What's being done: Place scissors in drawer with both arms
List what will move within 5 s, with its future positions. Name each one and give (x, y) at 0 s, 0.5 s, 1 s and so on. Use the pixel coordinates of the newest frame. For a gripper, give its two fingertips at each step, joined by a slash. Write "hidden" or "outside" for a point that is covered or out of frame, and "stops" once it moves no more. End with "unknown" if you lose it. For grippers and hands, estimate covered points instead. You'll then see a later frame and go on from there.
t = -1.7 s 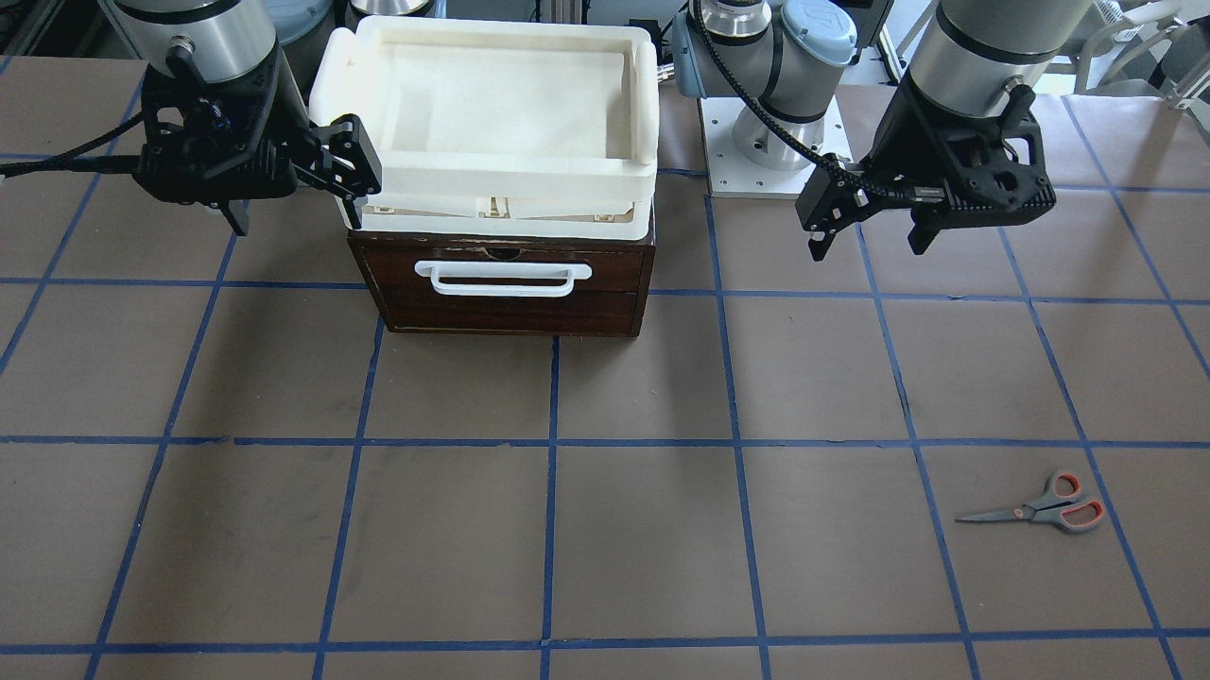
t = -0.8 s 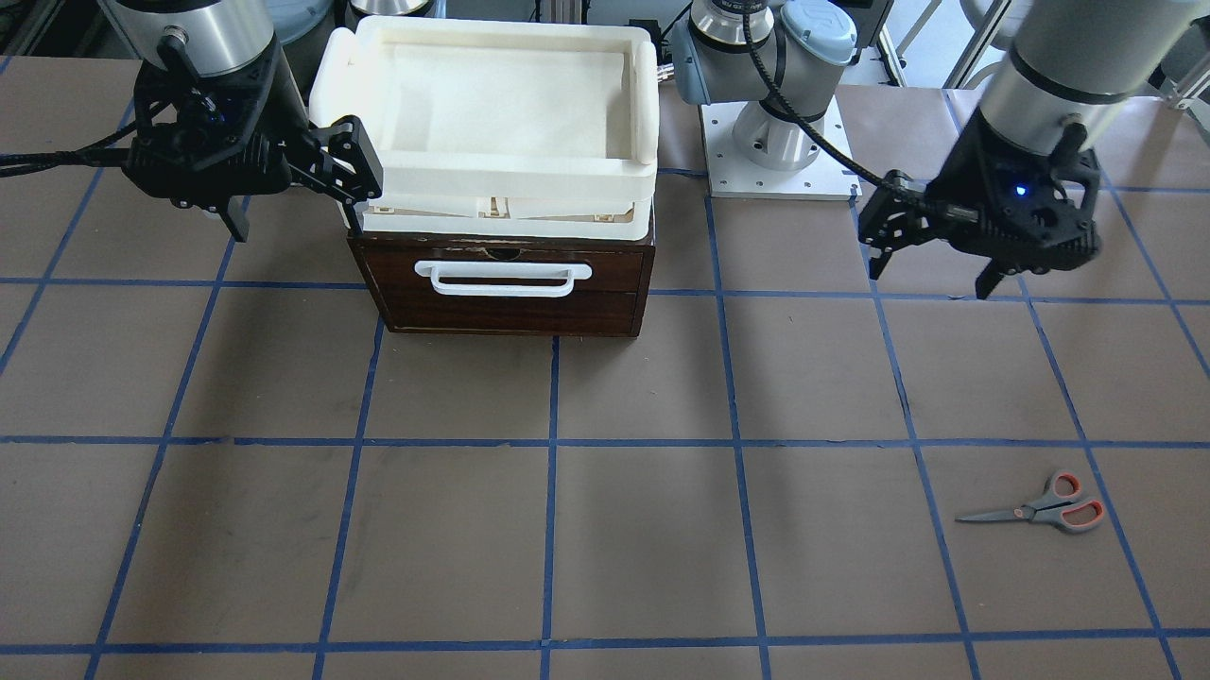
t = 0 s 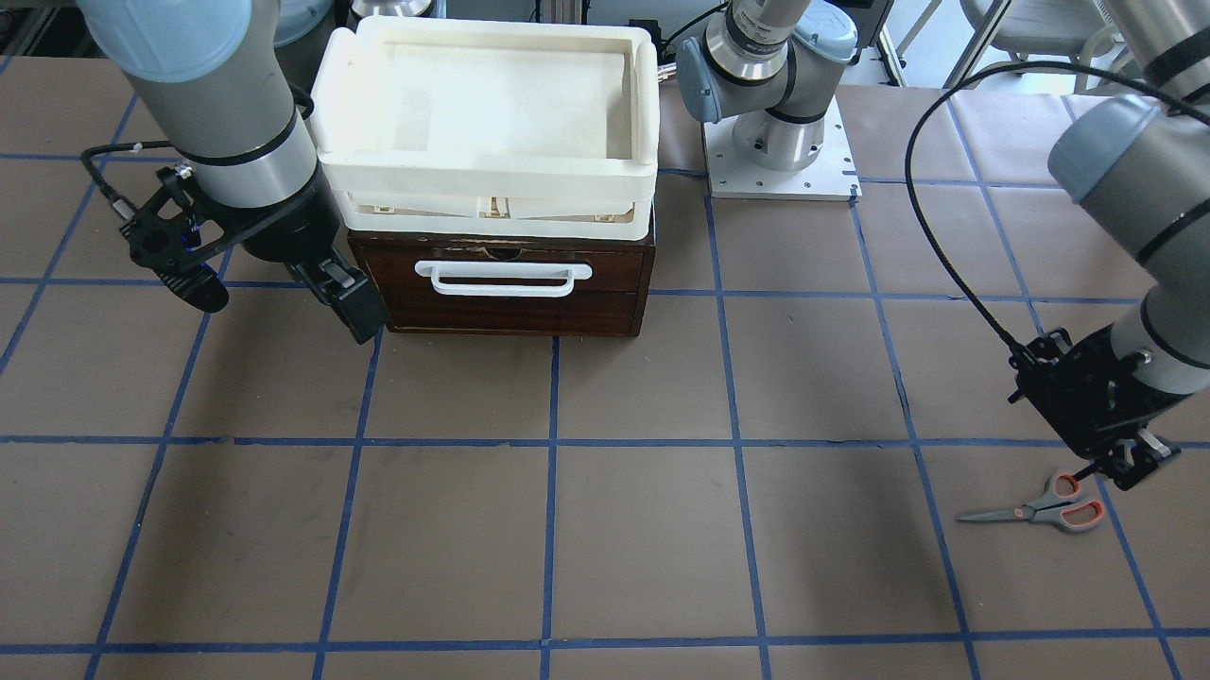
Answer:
robot's left gripper: (1076, 471)/(1015, 402) (1080, 538)/(1043, 467) (1067, 552)/(1036, 483) (1062, 545)/(1036, 483) (1059, 540)/(1037, 482) (1048, 536)/(1030, 489) (1038, 530)/(1024, 490) (1039, 525)/(1029, 498) (1041, 524)/(1032, 502) stops
robot's right gripper: (366, 333)/(308, 274) (440, 366)/(417, 292) (474, 378)/(465, 303) (488, 378)/(489, 305) (486, 365)/(490, 291) (488, 359)/(494, 287) stops

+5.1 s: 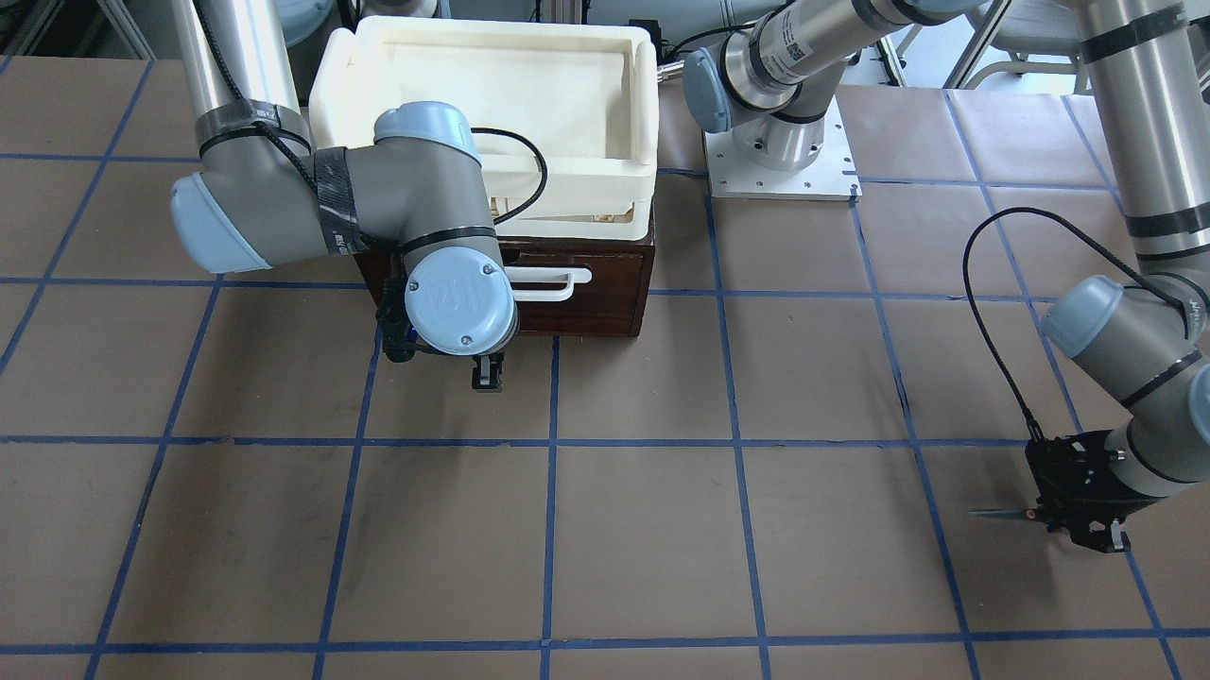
scissors with orange-grey handles: (1057, 512) (1038, 520) (1012, 522) (974, 514) (937, 506) (905, 499) (888, 495) (872, 490) (855, 483) (848, 479) (846, 471)
wooden drawer with white handle: (503, 234) (502, 244) (500, 256) (499, 269) (497, 282) (495, 294) (493, 307) (492, 320) (490, 328) (490, 335) (490, 338)
robot's left gripper: (1050, 527)/(1041, 504) (1046, 535)/(1037, 510) (1007, 546)/(998, 520) (961, 543)/(952, 517) (925, 526)/(917, 501) (897, 514)/(889, 488) (878, 509)/(870, 483) (866, 505)/(858, 480) (847, 496)/(838, 471) (845, 490)/(836, 465) (840, 487)/(831, 462)
robot's right gripper: (488, 354)/(491, 284) (493, 371)/(488, 301) (496, 385)/(488, 315) (496, 407)/(487, 336) (492, 430)/(482, 357) (485, 446)/(473, 373) (483, 465)/(468, 391) (474, 483)/(458, 408) (475, 493)/(456, 418) stops

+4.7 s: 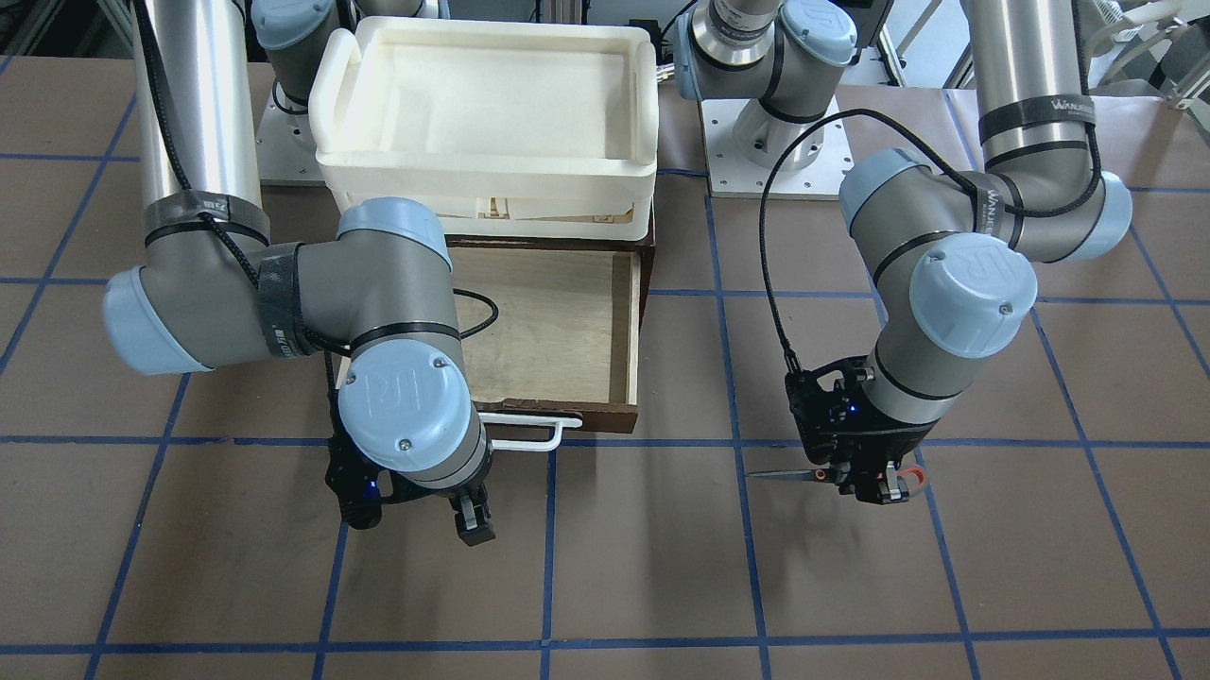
scissors with orange-grey handles: (847, 478) (845, 466) (843, 455) (821, 433) (728, 374) (640, 329) (567, 301) (543, 308) (524, 315) (524, 320) (524, 325)
robot's left gripper: (844, 489)/(835, 464) (830, 485)/(820, 460) (830, 464)/(821, 439) (829, 455)/(820, 429) (741, 406)/(732, 382) (620, 337)/(613, 314) (564, 316)/(556, 294) (530, 327)/(523, 305) (521, 330)/(516, 308) stops
robot's right gripper: (474, 506)/(455, 430) (466, 482)/(447, 404) (449, 441)/(415, 364) (419, 432)/(374, 358) (363, 404)/(287, 347) (303, 342)/(201, 310) (273, 306)/(160, 291) (262, 298)/(147, 288) (264, 297)/(151, 287) (271, 291)/(159, 282) (298, 289)/(190, 285)

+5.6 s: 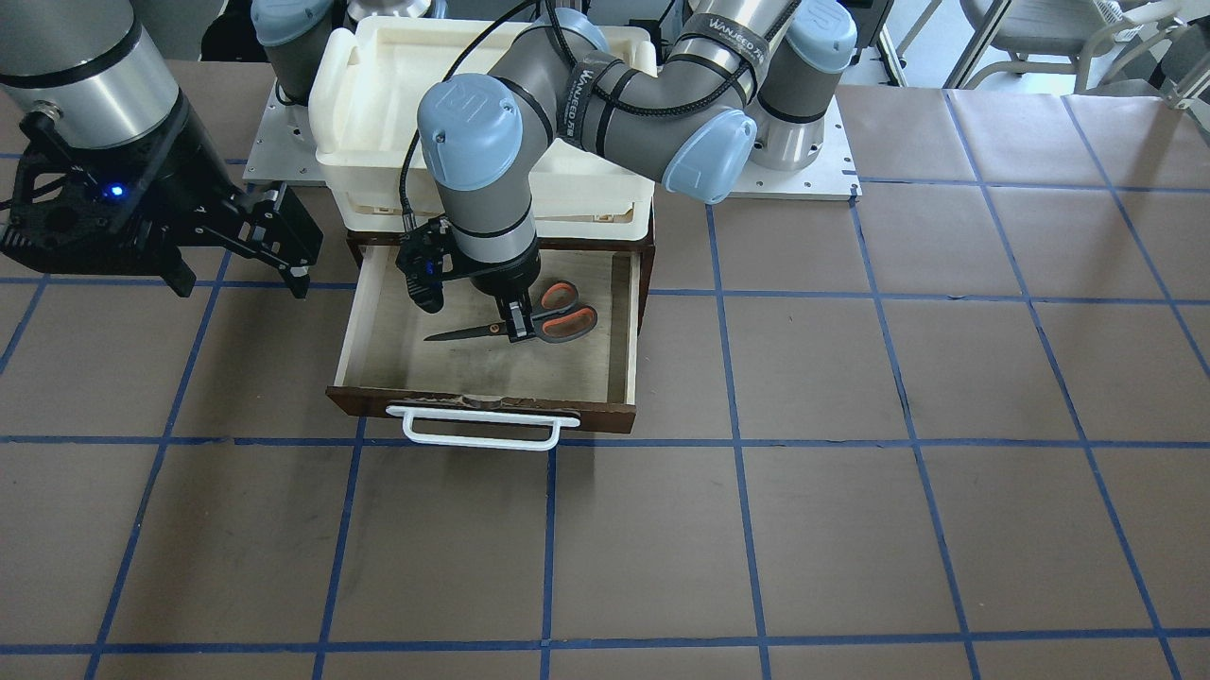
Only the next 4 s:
robot's left gripper: (521, 337)/(515, 315) (523, 347)/(510, 304) (515, 340)/(501, 292) (601, 352)/(572, 303) (709, 314)/(658, 267) (783, 243)/(692, 218) (823, 205)/(728, 199) (845, 192)/(749, 189) (849, 194)/(753, 192)

